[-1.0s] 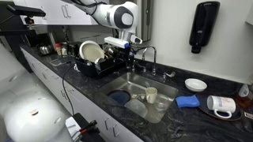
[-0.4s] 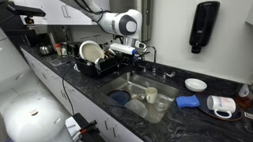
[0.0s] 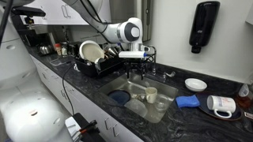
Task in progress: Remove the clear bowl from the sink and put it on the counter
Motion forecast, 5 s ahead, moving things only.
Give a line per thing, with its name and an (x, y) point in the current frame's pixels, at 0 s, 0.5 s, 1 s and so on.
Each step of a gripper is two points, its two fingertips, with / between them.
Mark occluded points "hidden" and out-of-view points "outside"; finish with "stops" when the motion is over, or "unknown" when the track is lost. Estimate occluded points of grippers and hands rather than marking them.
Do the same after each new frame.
clear bowl: (161, 103) (161, 103) (161, 103) (161, 103) (161, 103) (161, 103) (161, 103) (161, 103) (162, 103) (164, 101) (168, 95)
robot gripper: (128, 78)/(142, 80) (130, 79)/(144, 81) (132, 82)/(147, 83) (139, 85)/(152, 87) (144, 89)/(157, 89) (145, 93)/(159, 93) (147, 97)/(160, 96) (151, 100)/(163, 99) (154, 103)/(163, 102) (157, 104)/(159, 104) (159, 97)/(161, 97)

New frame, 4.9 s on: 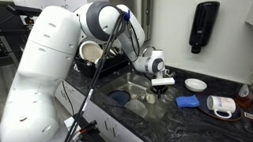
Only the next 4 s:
clear bowl: (167, 95) (172, 89) (181, 97) (190, 106) (198, 116) (198, 114) (197, 112) stops
robot gripper: (159, 98)/(160, 98) (162, 91)/(164, 91) (170, 95)/(172, 96) (178, 100)/(180, 101) (186, 106)/(188, 107) (185, 102)/(191, 107) (184, 98)/(195, 107) (185, 93)/(201, 103) (185, 89)/(203, 98)

